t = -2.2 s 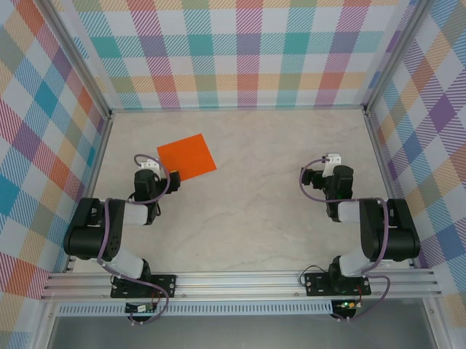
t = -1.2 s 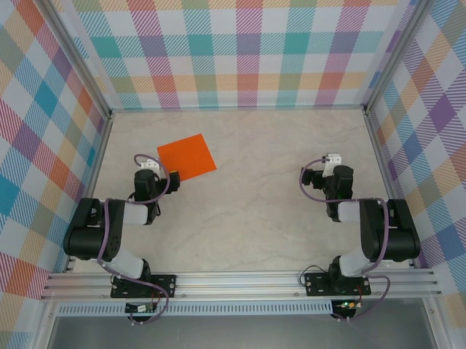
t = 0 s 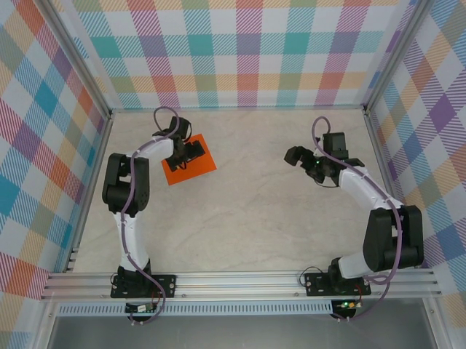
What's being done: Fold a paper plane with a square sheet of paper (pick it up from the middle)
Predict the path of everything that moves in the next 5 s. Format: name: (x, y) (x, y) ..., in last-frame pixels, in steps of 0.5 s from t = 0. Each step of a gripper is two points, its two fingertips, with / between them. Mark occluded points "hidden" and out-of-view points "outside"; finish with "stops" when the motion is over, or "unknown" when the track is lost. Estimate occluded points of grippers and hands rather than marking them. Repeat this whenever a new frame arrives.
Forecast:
orange square paper sheet: (186, 159) (198, 164) (223, 188) (223, 188) (241, 198) (255, 207) stops
robot's left gripper: (181, 165)/(200, 155) (194, 173)/(213, 162) (222, 198)/(242, 189) (186, 174)/(205, 159) (183, 180)/(203, 165) (185, 184)/(204, 169) (184, 186)/(204, 171) (185, 187)/(204, 172) (182, 188)/(202, 173) stops
robot's right gripper: (287, 158)/(306, 170) (285, 157)/(303, 170) (275, 167)/(293, 177) (228, 171)/(241, 174) (238, 187)/(254, 190) (250, 197)/(273, 194) (243, 208)/(264, 198) (245, 209)/(265, 199) (247, 210)/(265, 201) (245, 209)/(264, 200) (240, 203)/(262, 195)

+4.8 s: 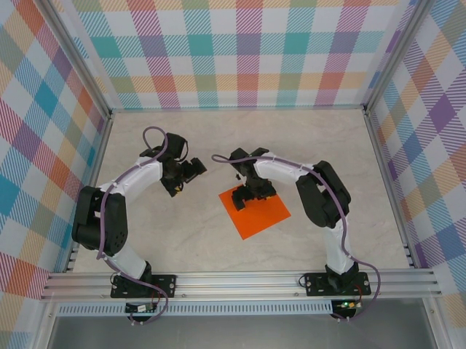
orange square paper sheet: (255, 207) (255, 206) (257, 206) (224, 192) (228, 192) (230, 192) (233, 192) (248, 191) stops
robot's left gripper: (181, 189)/(201, 174) (181, 191)/(201, 176) (183, 193)/(203, 178) (193, 193)/(210, 177) (204, 190)/(217, 173) (217, 196)/(224, 185) (225, 189)/(225, 187) (243, 184)/(243, 184) (249, 185)/(249, 185) (245, 189)/(246, 188) (239, 192)/(246, 188)
robot's right gripper: (243, 207)/(264, 198) (242, 203)/(263, 196) (247, 200)/(262, 196) (224, 185)/(228, 186) (230, 183)/(238, 188) (235, 184)/(243, 190) (236, 182)/(245, 188) (254, 174)/(269, 184) (258, 182)/(272, 192) (253, 188)/(264, 195) (256, 193)/(264, 197)

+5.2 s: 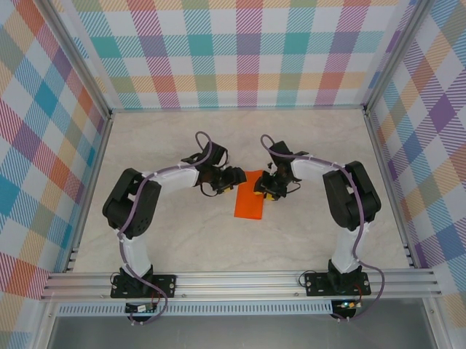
robot's left gripper: (233, 188)/(245, 182) (221, 181)/(235, 173) (223, 182)/(236, 176) (227, 185)/(237, 180) (231, 188)/(236, 185) (239, 192)/(240, 192) (243, 194)/(243, 194) stops
robot's right gripper: (256, 194)/(264, 197) (254, 194)/(264, 198) (253, 194)/(264, 198) (253, 195)/(265, 199) (253, 196)/(265, 200) (253, 196)/(265, 200) (253, 196)/(265, 200) (251, 193)/(264, 197) (252, 181)/(253, 181) (247, 191)/(247, 191) (250, 195)/(250, 195)

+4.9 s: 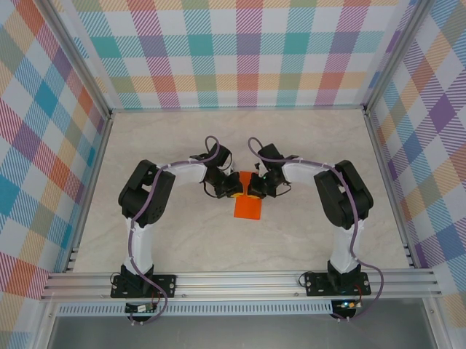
robot's right gripper: (249, 195)/(249, 195) (262, 196)/(262, 196) (250, 186)/(250, 186) (262, 187)/(262, 187) (252, 182)/(252, 182) (262, 175)/(262, 175) (258, 175)/(258, 175) (250, 202)/(250, 202) (261, 221)/(261, 221) (247, 192)/(247, 192) (253, 207)/(253, 207)

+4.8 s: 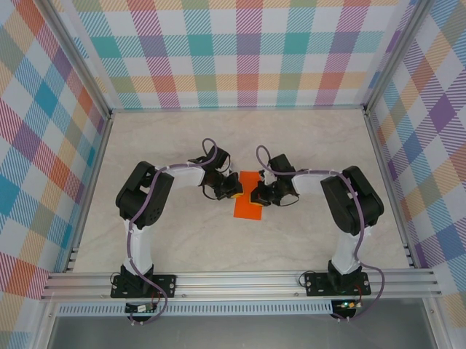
robot's left gripper: (241, 198)/(241, 198) (241, 198)/(241, 198) (243, 193)/(243, 193) (242, 193)/(243, 193) (249, 207)/(249, 207) (255, 216)/(255, 216) (254, 216)/(254, 216) (253, 217)/(253, 217) (252, 217)/(252, 217) (247, 216)/(247, 216) (259, 205)/(259, 205)
robot's right gripper: (250, 202)/(250, 202) (259, 219)/(259, 219) (252, 184)/(252, 184) (258, 186)/(258, 186) (260, 194)/(260, 194) (257, 205)/(257, 205) (257, 207)/(257, 207) (260, 204)/(260, 204) (275, 193)/(275, 193) (286, 182)/(286, 182) (270, 197)/(270, 197)

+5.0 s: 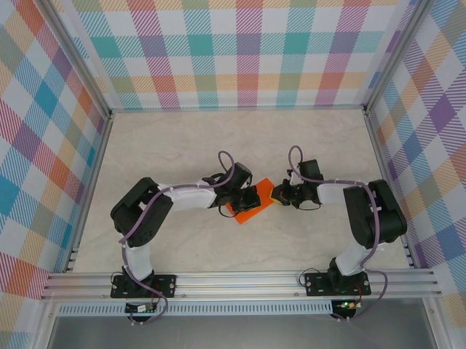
robot's left gripper: (259, 205)/(259, 205) (261, 208)/(261, 208) (256, 210)/(256, 210) (244, 217)/(244, 217) (237, 218)/(238, 217) (200, 194)/(216, 183) (186, 199)/(206, 185) (193, 201)/(212, 188) (207, 207)/(225, 196) (225, 218)/(239, 210) (230, 221)/(243, 213)
robot's right gripper: (270, 197)/(270, 197) (269, 199)/(269, 199) (270, 199)/(270, 199) (269, 199)/(269, 199) (270, 197)/(270, 197) (245, 187)/(248, 188) (230, 206)/(234, 206) (236, 212)/(244, 211) (255, 200)/(266, 203) (251, 195)/(261, 197) (251, 195)/(260, 197)

